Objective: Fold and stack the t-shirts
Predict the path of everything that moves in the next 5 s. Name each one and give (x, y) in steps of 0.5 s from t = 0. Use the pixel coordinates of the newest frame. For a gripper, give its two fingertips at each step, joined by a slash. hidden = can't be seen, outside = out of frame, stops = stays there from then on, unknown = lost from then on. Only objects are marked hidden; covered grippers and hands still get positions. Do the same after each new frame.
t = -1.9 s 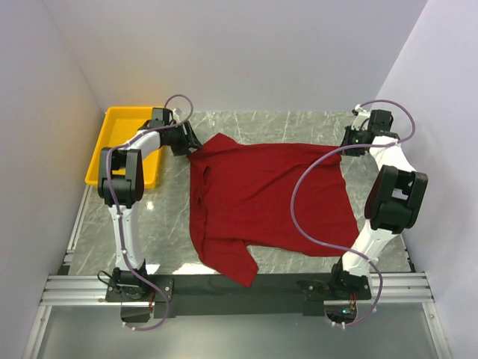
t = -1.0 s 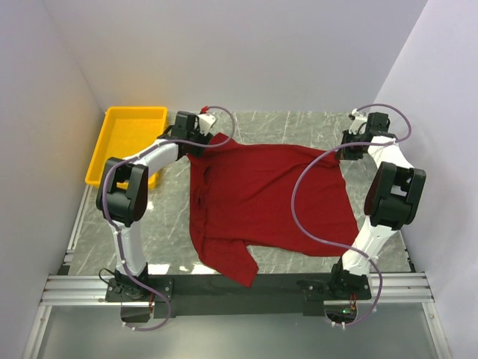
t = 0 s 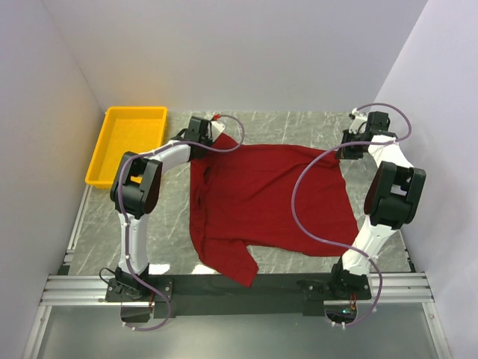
red t-shirt: (266, 201) (266, 201) (266, 201) (264, 197) (264, 190) (260, 153) (258, 134) (252, 171) (244, 219) (253, 203) (256, 194)
robot's left gripper: (195, 145)/(201, 150) (198, 143)/(202, 146) (200, 149)/(200, 149) (188, 125)/(188, 125) (182, 125)/(182, 125) (144, 86)/(144, 86) (69, 55)/(69, 55) (80, 45)/(80, 45) (180, 130)/(180, 130) (192, 122)/(192, 122) (196, 118)/(196, 118)
robot's right gripper: (336, 156)/(336, 156) (336, 156)/(336, 156) (336, 156)/(336, 156) (338, 144)/(338, 144) (346, 133)/(346, 133) (390, 104)/(390, 104) (437, 44)/(437, 44) (441, 52)/(441, 52) (347, 161)/(347, 161) (349, 146)/(349, 146) (347, 133)/(347, 133)

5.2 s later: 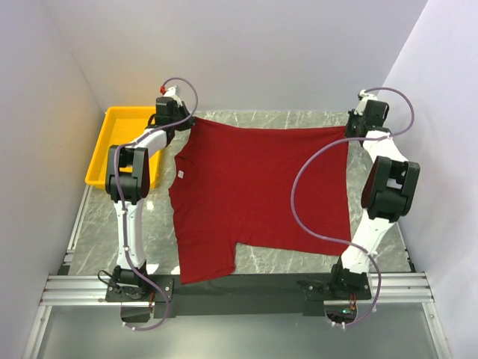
robot's right gripper: (346, 131)/(346, 131) (342, 134)/(342, 134) (340, 135)/(340, 135) (337, 137)/(337, 137) (335, 139)/(335, 139) (338, 145)/(338, 145) (336, 137)/(336, 137) (334, 136)/(334, 136) (340, 137)/(340, 137) stops

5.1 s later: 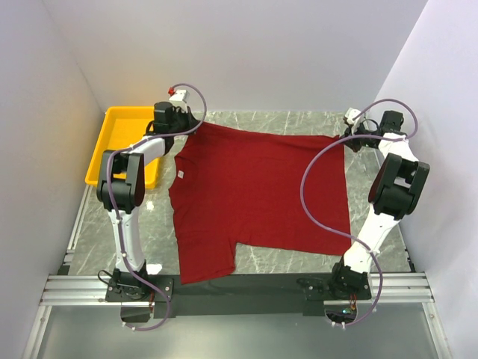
robot's left gripper: (200, 123)/(200, 123) (198, 127)/(198, 127) (198, 127)/(198, 127) (198, 131)/(198, 131) (198, 140)/(198, 140) (198, 140)/(198, 140) (199, 140)/(199, 140) (199, 140)/(199, 140) (196, 133)/(196, 133) (194, 123)/(194, 123) (193, 123)/(193, 123)
robot's right gripper: (338, 139)/(338, 139) (343, 136)/(343, 136) (341, 144)/(341, 144) (337, 155)/(337, 154) (337, 166)/(341, 158) (338, 150)/(347, 148) (334, 160)/(343, 159) (334, 159)/(339, 158) (339, 149)/(339, 149) (348, 122)/(348, 122) (346, 124)/(346, 124)

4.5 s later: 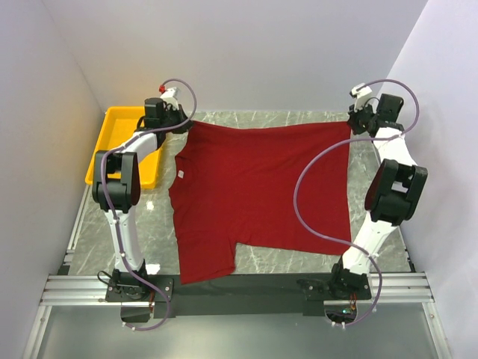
red t-shirt: (257, 191) (257, 194) (256, 195) (255, 197) (256, 195) (256, 196) (256, 197) (256, 197) (256, 199) stops
robot's left gripper: (194, 123)/(194, 123) (193, 123)/(193, 123) (192, 129)/(192, 129) (192, 128)/(192, 128) (191, 130)/(191, 130) (193, 130)/(193, 130) (191, 131)/(191, 131) (190, 133)/(190, 133) (191, 137)/(191, 137) (191, 143)/(191, 143) (190, 144)/(190, 144)
robot's right gripper: (349, 121)/(349, 121) (346, 125)/(346, 125) (346, 135)/(346, 135) (343, 143)/(343, 143) (349, 135)/(349, 135) (349, 136)/(349, 136) (346, 138)/(346, 138) (346, 138)/(346, 138) (346, 142)/(346, 142) (347, 144)/(347, 144) (345, 150)/(345, 150)

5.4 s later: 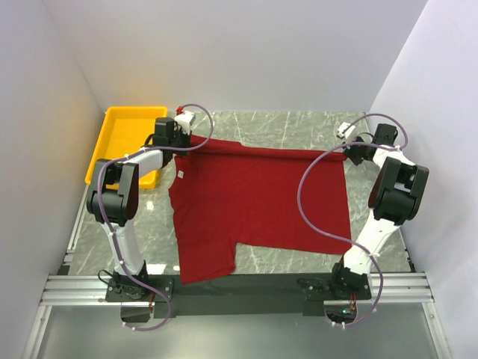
robot's left gripper: (190, 146)/(190, 146) (181, 136)/(196, 141) (190, 116)/(206, 115) (189, 134)/(203, 129) (192, 138)/(200, 136) (194, 136)/(197, 135) (198, 134)/(198, 134) (203, 136)/(203, 136) (203, 149)/(203, 149) (199, 166)/(199, 166) (189, 150)/(201, 161)
robot's right gripper: (345, 153)/(345, 153) (349, 163)/(356, 154) (336, 168)/(343, 162) (332, 171)/(340, 167) (332, 172)/(340, 169) (332, 173)/(340, 170) stops

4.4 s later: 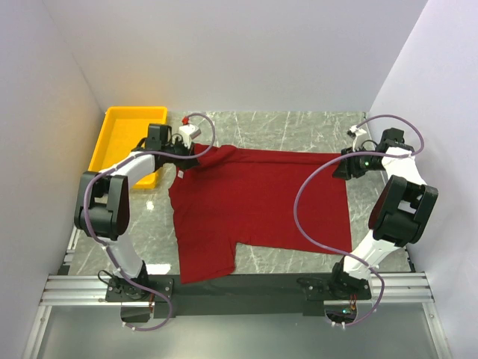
robot's left gripper: (200, 164)/(200, 164) (189, 155)/(200, 166) (213, 147)/(225, 152) (215, 156)/(225, 160) (220, 166)/(220, 166) (219, 168)/(221, 170) (208, 167)/(221, 176) (224, 154)/(236, 159) (228, 163)/(236, 166) (232, 167)/(232, 167) (237, 183)/(242, 186)

